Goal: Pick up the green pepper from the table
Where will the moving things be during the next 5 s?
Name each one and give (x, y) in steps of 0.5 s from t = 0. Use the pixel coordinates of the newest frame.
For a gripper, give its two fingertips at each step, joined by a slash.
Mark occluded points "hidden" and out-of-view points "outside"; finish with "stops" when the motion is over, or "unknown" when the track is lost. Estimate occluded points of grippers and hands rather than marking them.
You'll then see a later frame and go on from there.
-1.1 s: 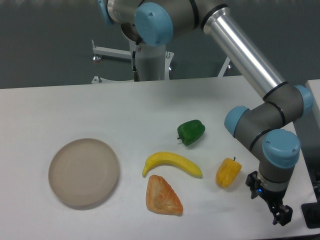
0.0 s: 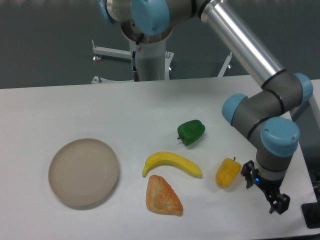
green bell pepper: (191, 132) (191, 132) (191, 132) (191, 132) (191, 132) (191, 132) (191, 132) (191, 132) (208, 136) (228, 142) (245, 151)
gripper: (271, 211)/(250, 188) (265, 163)/(245, 142) (234, 138)/(218, 117) (218, 132)/(203, 111) (206, 135)/(190, 116) (201, 136)/(186, 117) (199, 137)/(184, 117) (197, 138)/(187, 124) (202, 137)/(194, 127) (237, 145)/(228, 134) (257, 157)/(247, 146)

